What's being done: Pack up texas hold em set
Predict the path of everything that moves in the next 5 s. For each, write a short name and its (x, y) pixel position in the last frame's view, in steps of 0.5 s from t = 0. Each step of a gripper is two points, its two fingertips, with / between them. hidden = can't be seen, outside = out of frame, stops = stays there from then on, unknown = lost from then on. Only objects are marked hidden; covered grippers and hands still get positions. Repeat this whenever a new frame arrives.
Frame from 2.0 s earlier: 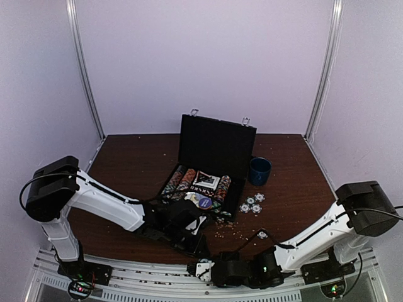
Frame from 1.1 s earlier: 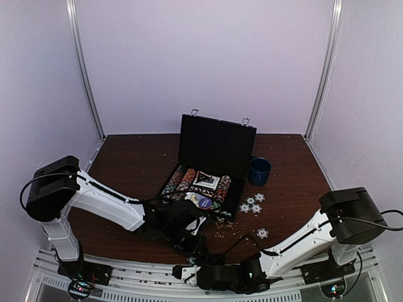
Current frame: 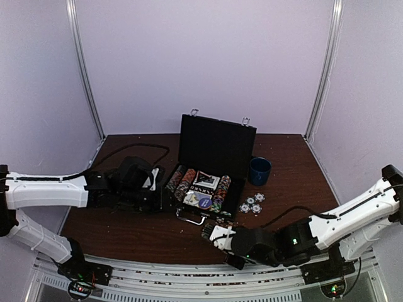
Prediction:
blue and white poker chip: (256, 208) hidden (256, 208) (256, 208) (256, 208) (256, 208) (256, 208) (256, 208) (256, 208) (256, 209) (254, 220)
left gripper: (174, 208)/(176, 202) (161, 192)/(161, 187) (159, 192)/(159, 188) (157, 195)/(158, 191) (158, 197)/(158, 193) (158, 198)/(159, 194) (157, 197)/(157, 194) (155, 197)/(156, 193) (156, 198)/(157, 194) stops
right gripper: (227, 259)/(229, 263) (240, 213)/(243, 216) (232, 208)/(235, 212) (227, 210)/(230, 214) (225, 211)/(228, 216) (225, 212)/(228, 218) (238, 207)/(242, 211) (255, 201)/(259, 203) (256, 204)/(260, 205) (254, 209)/(258, 210) (251, 220)/(256, 221)

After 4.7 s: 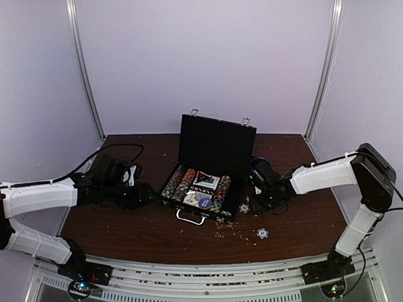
blue and white poker chip: (256, 209) (251, 229) hidden (247, 247) (246, 247) (242, 249) (236, 253) (235, 256) (237, 258) (240, 260) (242, 262)
left gripper: (158, 199)/(159, 195) (158, 199)/(159, 196) (165, 213)/(166, 208) (187, 227)/(188, 223) (192, 224)/(193, 220) (196, 229)/(197, 225) (211, 237)/(213, 233) (223, 245)/(226, 242) (232, 255)/(236, 252) (238, 261)/(242, 258) (237, 264)/(242, 261)
right gripper: (254, 210)/(258, 211) (249, 229)/(253, 230) (239, 256)/(243, 258) (244, 245)/(249, 247) (245, 246)/(249, 248) (241, 248)/(245, 251) (237, 252)/(241, 255) (239, 254)/(243, 257) (247, 254)/(250, 258) (251, 256)/(255, 260) (249, 259)/(253, 263)

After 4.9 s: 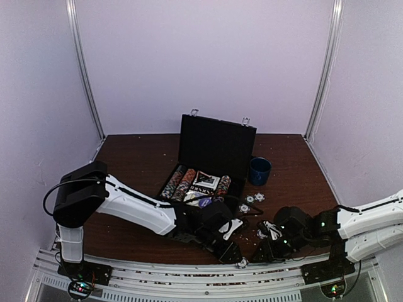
left gripper: (238, 263)/(242, 260) (235, 265)/(239, 263) (232, 268)/(236, 265) (233, 270)/(237, 267) (234, 272)/(239, 269) (232, 272)/(236, 269) (229, 272)/(233, 269) (232, 265)/(236, 262) (234, 259)/(238, 256) (233, 260)/(238, 257) (232, 262)/(236, 260)
right gripper: (250, 259)/(254, 262) (248, 260)/(251, 265) (246, 261)/(249, 267) (244, 262)/(246, 267) (241, 262)/(244, 267) (244, 259)/(247, 264) (248, 256)/(251, 261) (242, 257)/(246, 262) (239, 259)/(242, 264) (236, 262)/(240, 267) (236, 262)/(239, 267)

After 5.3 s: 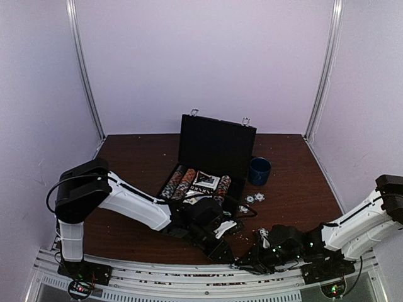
blue and white poker chip: (234, 263) (234, 263) (235, 260) (236, 231) hidden hidden hidden (226, 212) stops
left gripper: (230, 264)/(235, 261) (230, 264)/(234, 262) (230, 266)/(235, 264) (211, 236)/(215, 232) (196, 210)/(199, 203) (192, 197)/(194, 189) (193, 195)/(194, 187) (192, 196)/(193, 189) (188, 193)/(189, 186) (185, 193)/(186, 187) (183, 193)/(184, 187)
right gripper: (235, 262)/(238, 267) (235, 262)/(239, 267) (237, 258)/(239, 261) (238, 229)/(240, 233) (234, 207)/(236, 211) (226, 201)/(229, 204) (223, 206)/(226, 209) (222, 207)/(226, 212) (237, 201)/(242, 206) (243, 196)/(248, 199) (248, 192)/(254, 193)

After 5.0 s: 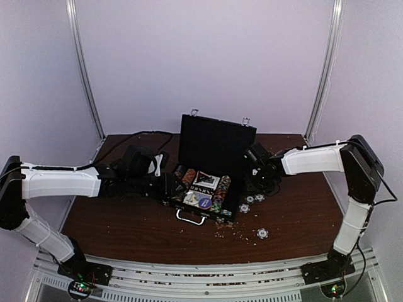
blue and white poker chip: (263, 233) (263, 233) (263, 233) (263, 233) (263, 233) (263, 236) (263, 238) (252, 243) (238, 248) (235, 250) (237, 255)
blue and white poker chip: (259, 197) (259, 198) (258, 209) (257, 217) stops
left gripper: (183, 193)/(184, 187) (183, 196)/(184, 190) (183, 199)/(184, 193) (190, 210)/(191, 205) (201, 229)/(203, 225) (207, 234)/(209, 230) (213, 239)/(215, 235) (219, 242)/(222, 238) (226, 245)/(229, 241) (232, 249)/(236, 245) (236, 256)/(241, 252)
right gripper: (248, 191)/(254, 193) (252, 196)/(258, 197) (251, 210)/(257, 210) (251, 224)/(258, 224) (256, 235)/(262, 235) (257, 236)/(263, 237) (259, 238)/(264, 239) (250, 243)/(254, 245) (239, 250)/(242, 254) (241, 255)/(245, 260) (245, 258)/(249, 264)

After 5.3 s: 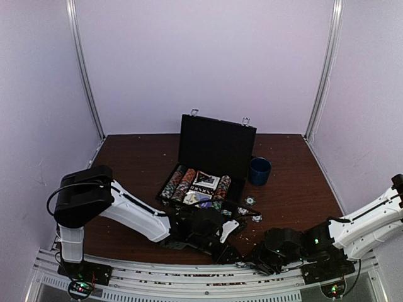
blue and white poker chip: (241, 263) (241, 264) hidden hidden hidden hidden hidden (226, 211) stops
left gripper: (238, 262)/(243, 259) (238, 263)/(242, 260) (228, 255)/(232, 251) (213, 240)/(216, 236) (200, 228)/(201, 223) (196, 230)/(198, 226) (195, 231)/(197, 226) (195, 231)/(197, 226) (196, 230)/(198, 226) stops
right gripper: (244, 259)/(249, 266) (242, 261)/(246, 266) (242, 248)/(244, 252) (241, 223)/(244, 226) (239, 202)/(242, 205) (226, 205)/(229, 208) (223, 211)/(227, 215) (236, 207)/(240, 211) (249, 208)/(254, 210) (250, 215)/(256, 216) (248, 224)/(254, 225)

